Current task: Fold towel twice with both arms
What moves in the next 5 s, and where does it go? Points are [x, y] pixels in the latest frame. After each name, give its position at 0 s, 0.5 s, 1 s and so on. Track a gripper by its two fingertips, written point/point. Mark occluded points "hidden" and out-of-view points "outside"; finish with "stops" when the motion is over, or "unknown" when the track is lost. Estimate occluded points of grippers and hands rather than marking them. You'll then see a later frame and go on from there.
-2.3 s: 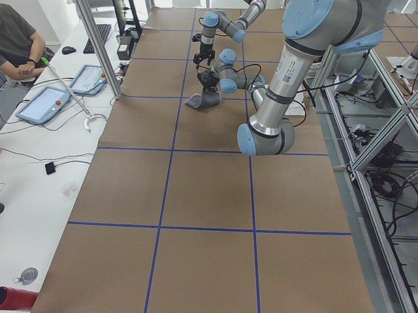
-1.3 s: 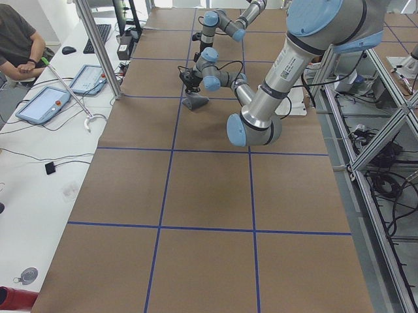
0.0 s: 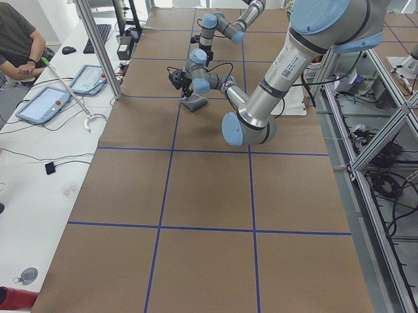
robot's left gripper: [182, 97]/[174, 85] [177, 94]/[168, 82] [176, 99]/[167, 86] stops
robot's right gripper: [196, 70]/[206, 67] [188, 80]/[198, 78] [186, 86]/[195, 85] [184, 90]/[191, 88] [185, 93]/[190, 91] [187, 95]/[191, 93] [187, 95]/[191, 93] [188, 95]/[189, 94] [189, 94]/[189, 94] [191, 91]/[191, 91] [191, 91]/[191, 91]

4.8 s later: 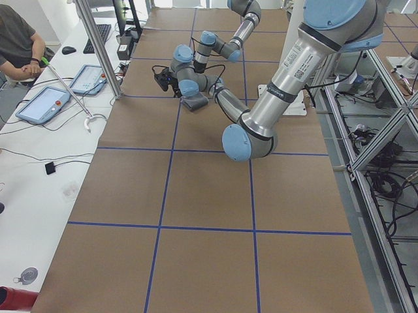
robot's left gripper: [174, 97]/[165, 84] [175, 97]/[165, 84] [176, 99]/[166, 87] [185, 101]/[176, 89] [187, 96]/[178, 83] [186, 99]/[178, 87] [188, 105]/[180, 93] [189, 111]/[181, 100] [188, 108]/[180, 96] [186, 104]/[178, 92] [182, 101]/[174, 89]
robot's right gripper: [191, 91]/[191, 91] [191, 91]/[191, 91] [187, 89]/[191, 87] [181, 75]/[186, 74] [177, 63]/[184, 62] [177, 61]/[184, 60] stops

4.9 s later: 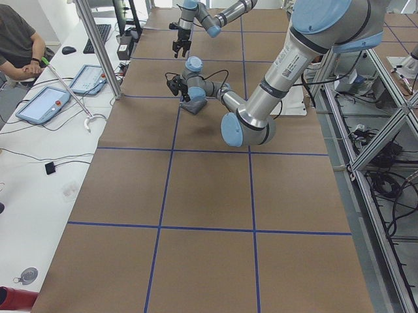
robot's left gripper: [183, 101]/[175, 89] [180, 102]/[172, 90] [178, 103]/[170, 91] [172, 100]/[164, 88] [159, 101]/[152, 87] [155, 127]/[154, 112] [157, 175]/[165, 159] [182, 204]/[188, 184] [188, 221]/[195, 199] [189, 230]/[194, 207] [195, 230]/[198, 207]
robot's right gripper: [176, 58]/[183, 57] [176, 57]/[183, 56] [176, 57]/[184, 56] [175, 54]/[182, 53] [173, 42]/[181, 41] [181, 35]/[184, 31] [193, 27]/[192, 22] [200, 23]/[200, 18] [202, 22]/[201, 17] [203, 22]/[203, 16] [203, 19]/[202, 14]

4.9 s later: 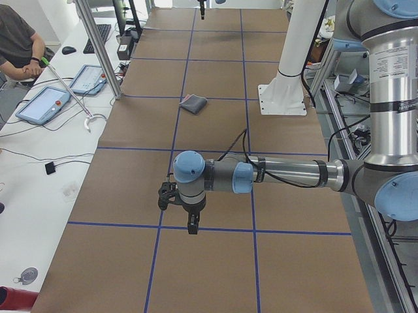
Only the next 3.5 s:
robot's left gripper: [195, 230]/[198, 207] [193, 229]/[196, 206] [191, 229]/[194, 206] [188, 222]/[191, 199] [189, 221]/[192, 197] [188, 221]/[191, 197] [189, 223]/[192, 199] [190, 226]/[193, 203]
robot's right gripper: [203, 20]/[203, 14] [203, 11]/[201, 5] [205, 11]/[204, 4] [206, 12]/[205, 6] stops

